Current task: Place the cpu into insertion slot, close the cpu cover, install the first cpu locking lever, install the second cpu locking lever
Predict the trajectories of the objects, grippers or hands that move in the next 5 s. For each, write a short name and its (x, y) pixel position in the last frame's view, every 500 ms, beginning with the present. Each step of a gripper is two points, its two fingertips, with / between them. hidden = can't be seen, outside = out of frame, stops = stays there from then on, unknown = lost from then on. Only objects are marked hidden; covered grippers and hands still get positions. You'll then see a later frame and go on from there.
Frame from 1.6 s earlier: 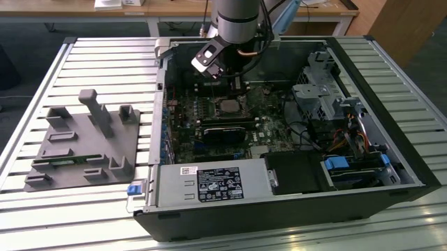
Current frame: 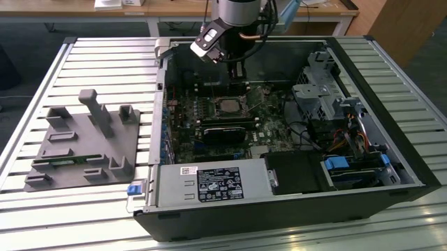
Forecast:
gripper: (233, 93)/(233, 93) (233, 94)/(233, 94) (234, 95)/(234, 95) (241, 94)/(241, 94) (248, 94)/(248, 93) (251, 93)/(251, 93) (254, 93)/(254, 93) (258, 93)/(257, 93) (261, 93)/(261, 93) (264, 93)/(264, 93) (267, 93)/(267, 93)

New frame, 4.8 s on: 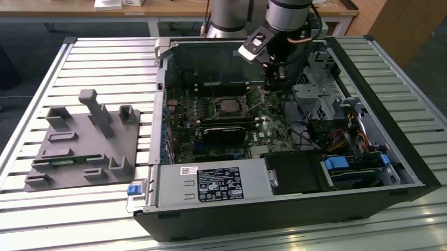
metal cpu locking lever: (254, 107) (254, 107) (254, 107) (254, 107) (254, 107) (253, 105) (252, 104) (250, 102) (248, 101) stops
gripper: (266, 93)/(266, 93) (268, 93)/(268, 93) (270, 94)/(270, 94) (269, 96)/(269, 96) (268, 97)/(267, 97) (264, 97)/(264, 97) (260, 96)/(260, 95) (255, 96)/(255, 96) (251, 96)/(251, 96) stops

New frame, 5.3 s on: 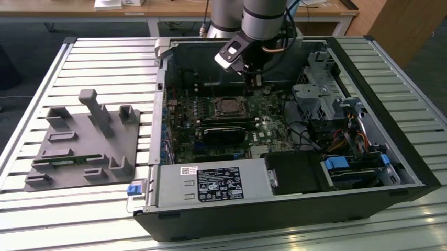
metal cpu locking lever: (245, 100) (243, 101) (242, 101) (240, 102) (238, 102) (236, 104) stops
gripper: (248, 99)/(247, 99) (245, 100)/(245, 100) (242, 100)/(242, 100) (237, 100)/(237, 100) (233, 101)/(233, 101) (229, 101)/(229, 101) (228, 101)/(228, 101) (228, 101)/(228, 101) (228, 98)/(228, 98) stops

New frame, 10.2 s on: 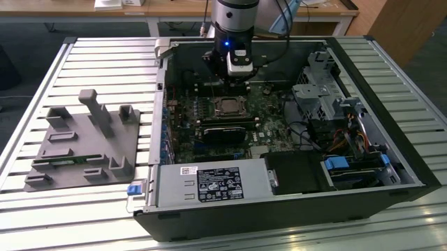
gripper: (227, 95)/(227, 95) (227, 96)/(227, 96) (227, 96)/(227, 96) (227, 96)/(227, 96) (227, 95)/(227, 95) (227, 96)/(226, 95) (227, 96)/(226, 96) (221, 96)/(221, 96) (215, 96)/(215, 96) (211, 96)/(211, 96) (208, 95)/(208, 95)

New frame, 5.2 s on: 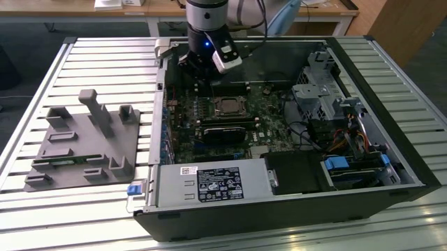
metal cpu locking lever: (212, 89) (212, 89) (213, 89) (214, 89) (223, 92) stops
gripper: (207, 94)/(207, 94) (206, 90)/(206, 90) (207, 89)/(206, 89) (211, 88)/(211, 88) (219, 88)/(219, 88) (220, 88)/(220, 88) (221, 88)/(220, 88) (222, 89)/(222, 89) (224, 91)/(224, 91) stops

